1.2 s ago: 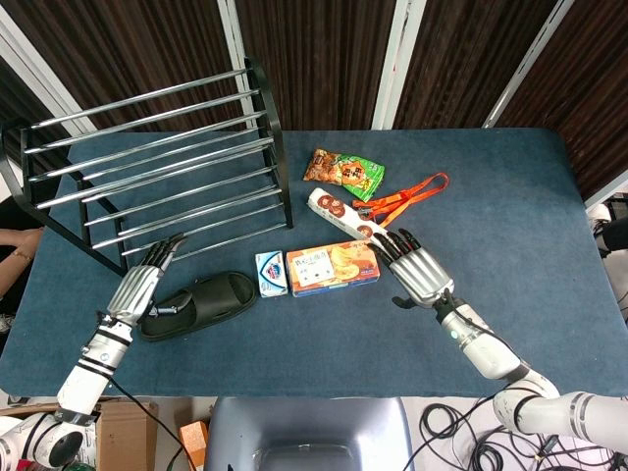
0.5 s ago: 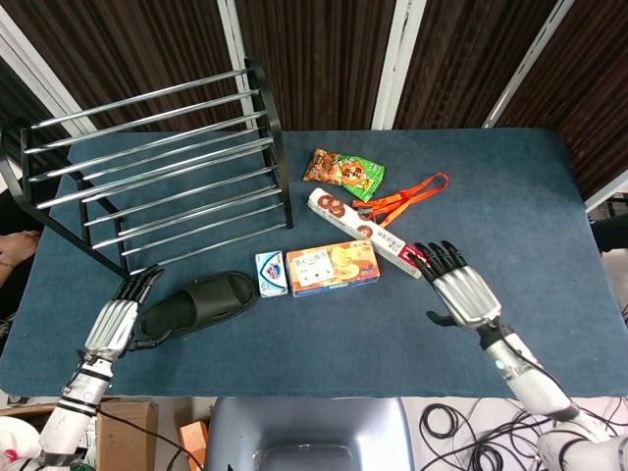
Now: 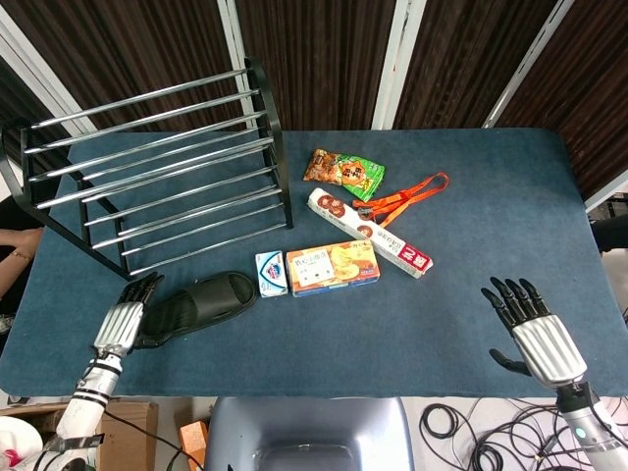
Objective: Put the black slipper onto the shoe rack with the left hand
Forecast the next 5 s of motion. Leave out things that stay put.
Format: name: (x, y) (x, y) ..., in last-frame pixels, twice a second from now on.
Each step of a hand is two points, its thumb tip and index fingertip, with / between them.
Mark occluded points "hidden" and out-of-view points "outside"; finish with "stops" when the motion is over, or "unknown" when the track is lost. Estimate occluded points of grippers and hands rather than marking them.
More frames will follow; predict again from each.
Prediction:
black slipper: (198, 306) (198, 306) (198, 306) (206, 306) (215, 300) (204, 275) (201, 262) (193, 232) (186, 223) (189, 225) (201, 229)
white and blue soap box: (272, 274) (272, 274) (272, 274) (275, 274) (280, 270) (286, 256) stops
orange biscuit box: (333, 268) (333, 268) (333, 268) (337, 266) (345, 263) (349, 261) stops
left robot hand: (171, 336)/(164, 276) (175, 337)/(169, 278) (176, 337)/(165, 281) (182, 335)/(174, 285) (188, 325)/(182, 286) (180, 296)/(172, 270) (180, 285)/(169, 260) (179, 256)/(166, 239) (174, 250)/(154, 228) (179, 254)/(149, 218) (189, 257)/(153, 219)
right robot hand: (490, 350)/(482, 289) (493, 352)/(485, 291) (495, 354)/(487, 291) (496, 355)/(488, 293) (496, 358)/(488, 295) (495, 361)/(486, 298) (494, 362)/(484, 300) (493, 365)/(483, 303) (491, 368)/(478, 306) stops

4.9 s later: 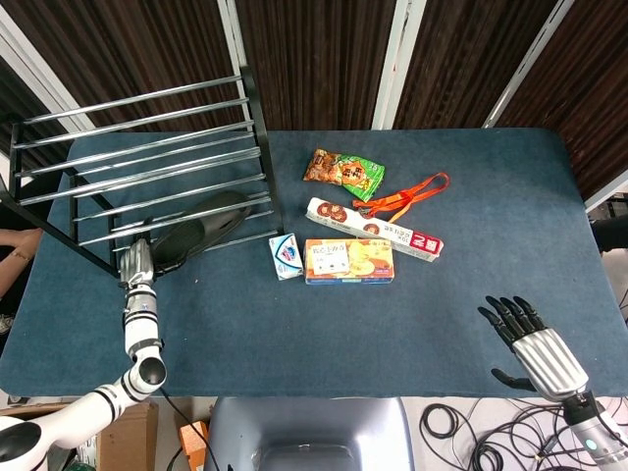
black slipper: (199, 229) (209, 229) (226, 227) (236, 233) (244, 234) (244, 234) (244, 234) (244, 232) (242, 222) (238, 211) (237, 209)
left robot hand: (186, 256)/(151, 219) (198, 259)/(163, 222) (220, 273)/(194, 229) (239, 295)/(223, 244) (253, 299)/(244, 248) (249, 316)/(247, 266) (259, 325)/(273, 288) (254, 309)/(266, 275) (253, 294)/(264, 261) (254, 278)/(265, 244) (240, 286)/(252, 250)

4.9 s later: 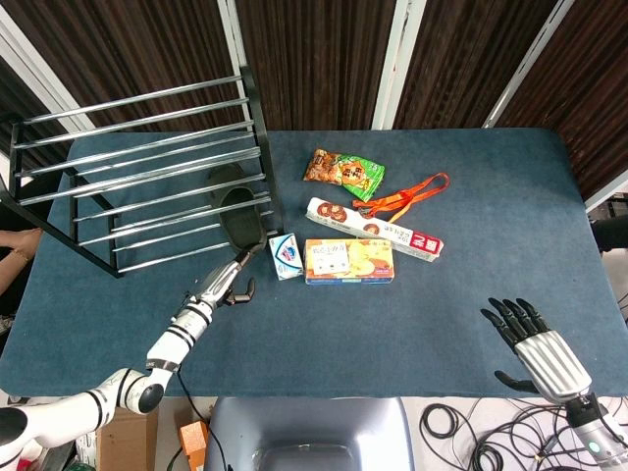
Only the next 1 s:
left robot hand: (252, 278)/(264, 243) (191, 320)/(203, 275) (101, 356)/(103, 306)
right robot hand: (495, 372)/(481, 310) (504, 367)/(498, 303) (516, 354)/(523, 290)

